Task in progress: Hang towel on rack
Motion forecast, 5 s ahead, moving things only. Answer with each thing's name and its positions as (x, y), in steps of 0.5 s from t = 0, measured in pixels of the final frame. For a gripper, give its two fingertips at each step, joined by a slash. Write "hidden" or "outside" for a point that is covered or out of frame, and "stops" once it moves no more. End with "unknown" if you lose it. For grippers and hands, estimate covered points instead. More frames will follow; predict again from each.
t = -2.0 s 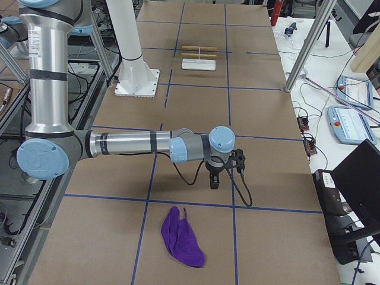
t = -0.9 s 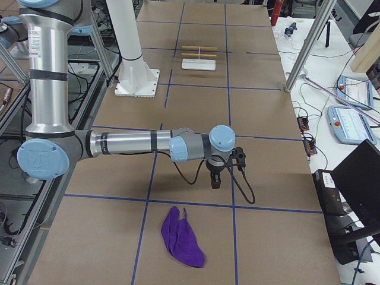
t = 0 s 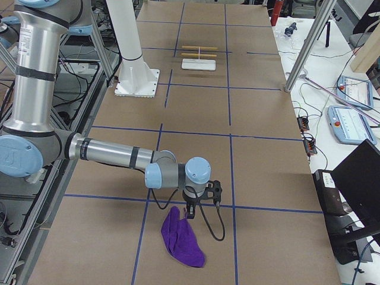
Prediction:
purple towel: (182, 239) (182, 239) (182, 239) (183, 241) (183, 243) (192, 221) (201, 199) (202, 153) (203, 107) (204, 63) (204, 61)
robot's left gripper: outside outside outside outside outside outside outside (222, 4)/(221, 4) (224, 17)/(225, 16) (218, 33)/(223, 32) (212, 41)/(219, 40)
robot's right gripper: (190, 197)/(190, 215) (198, 228)/(196, 245) (193, 246)/(190, 263) (186, 252)/(182, 268) (184, 257)/(183, 258) (195, 234)/(195, 234) (209, 185)/(209, 186) (220, 116)/(220, 117) (213, 69)/(213, 69) (204, 50)/(204, 51) (203, 45)/(203, 45)

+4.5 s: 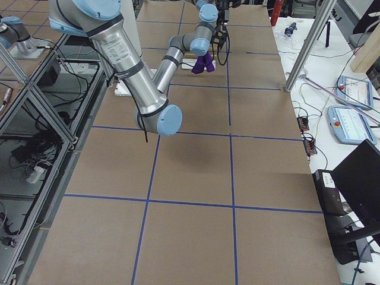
purple towel: (204, 64) (204, 61) (204, 58) (205, 56) (206, 55) (208, 56) (210, 58) (211, 59) (211, 58) stops
robot's left gripper: (218, 32)/(223, 31) (212, 40)/(219, 40) (209, 46)/(218, 46) (206, 48)/(216, 49) (206, 48)/(216, 49) (210, 50)/(211, 50) (210, 50)/(210, 50) (212, 50)/(212, 50) (209, 44)/(209, 44) (210, 38)/(210, 38) (210, 40)/(210, 40)
robot's right gripper: (204, 51)/(204, 51) (203, 45)/(203, 46) (204, 44)/(204, 44) (205, 43)/(205, 43) (206, 42)/(206, 43) (205, 42)/(205, 42) (204, 42)/(204, 45) (203, 44)/(201, 56) (208, 54)/(204, 69) (211, 60)/(206, 74) (212, 62)/(207, 77)

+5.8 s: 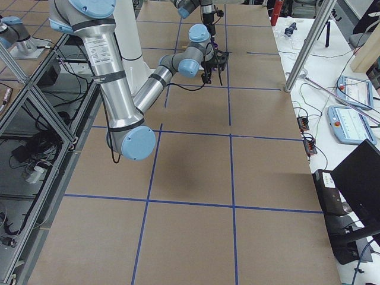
robot's left gripper: (209, 38)/(212, 40) (214, 30)/(215, 34) (220, 13)/(217, 18) outside/(219, 1) outside outside outside stops
robot's right gripper: (215, 69)/(209, 83) (219, 91)/(213, 105) (217, 127)/(214, 142) (212, 163)/(213, 181) (211, 176)/(213, 195) (212, 174)/(214, 193) (211, 170)/(214, 189) (213, 163)/(215, 183) stops

